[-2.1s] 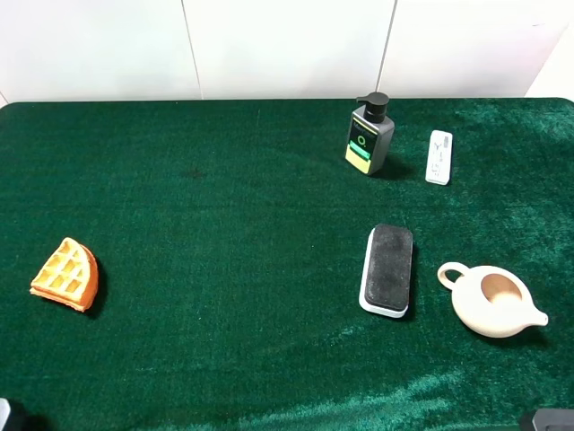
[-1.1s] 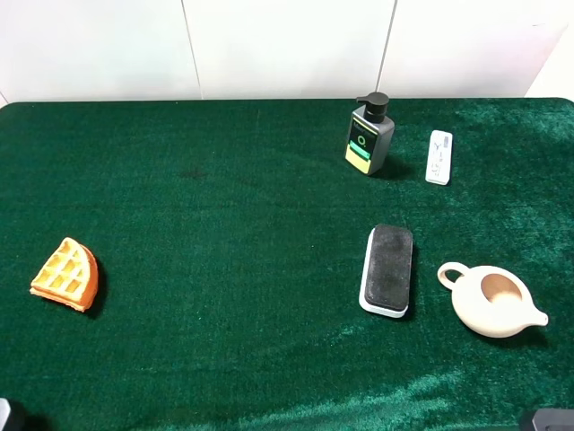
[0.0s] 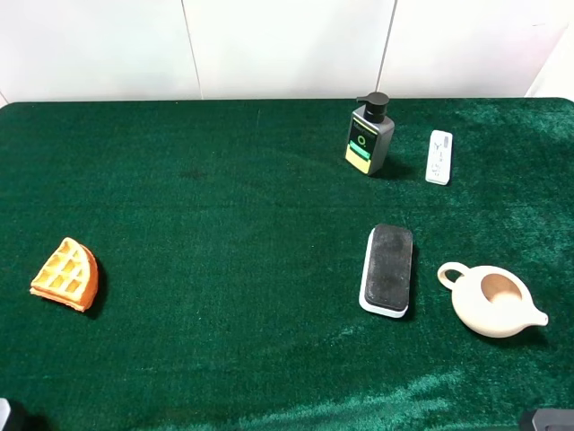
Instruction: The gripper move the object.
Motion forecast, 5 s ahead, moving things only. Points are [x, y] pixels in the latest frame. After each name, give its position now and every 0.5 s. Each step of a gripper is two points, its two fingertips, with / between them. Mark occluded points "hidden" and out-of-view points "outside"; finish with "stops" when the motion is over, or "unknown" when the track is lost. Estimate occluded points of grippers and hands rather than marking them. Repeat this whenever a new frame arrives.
black robot gripper: outside outside [507, 57]/[572, 66] [479, 76]/[545, 85] [443, 101]/[508, 109] [420, 125]/[482, 132] [410, 148]/[467, 154] [406, 159]/[461, 163] [414, 160]/[456, 163] [422, 161]/[450, 162] [424, 160]/[449, 161]

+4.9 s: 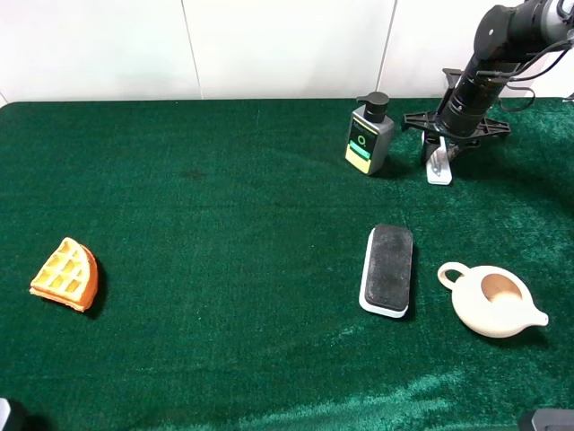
white plastic case: [437, 158] [438, 151] [454, 119] [473, 104] [470, 69] [466, 34] [417, 21] [336, 44] [250, 110] [176, 178] [152, 216]
black robot gripper: [424, 161]/[449, 162] [424, 156]/[450, 156] [440, 126]/[468, 128] [457, 112]/[488, 112] [451, 78]/[487, 78] [445, 43]/[485, 44] [393, 35]/[435, 34] [311, 55]/[356, 52] [226, 124]/[270, 116] [154, 193]/[196, 182] [132, 227]/[169, 218]

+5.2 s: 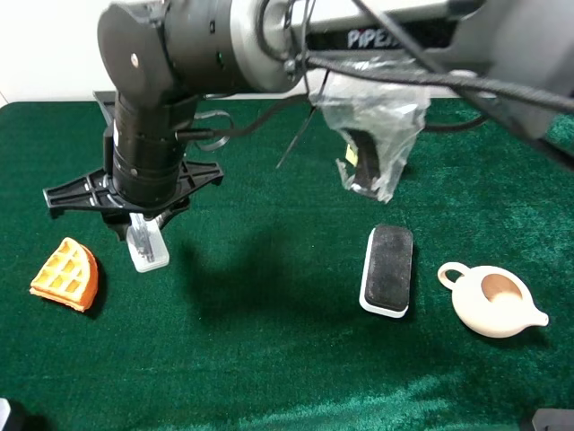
white plastic case: [142, 232] [138, 250] [137, 268] [146, 267] [155, 266] [164, 265] stops
black robot gripper: [123, 240]/[158, 233] [120, 257]/[154, 249] [121, 274]/[153, 266] [122, 275]/[167, 261] [122, 276]/[181, 256] [123, 277]/[194, 251] [130, 251]/[207, 221] [144, 217]/[226, 181] [180, 164]/[261, 114] [215, 112]/[295, 48] [307, 83]/[392, 12]

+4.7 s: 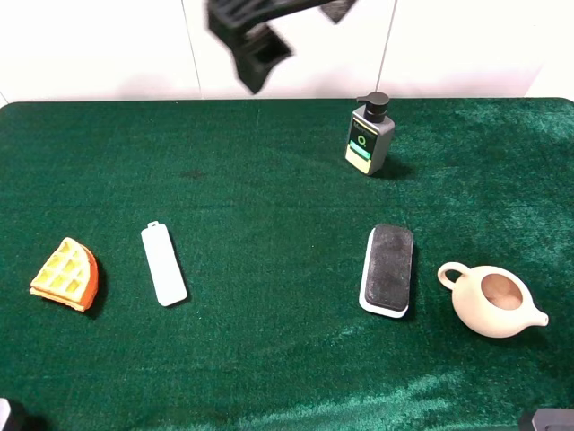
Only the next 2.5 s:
black robot gripper: [254, 93]/[336, 23] [350, 74]/[435, 3] [421, 124]/[520, 45] [491, 176]/[572, 103] outside outside

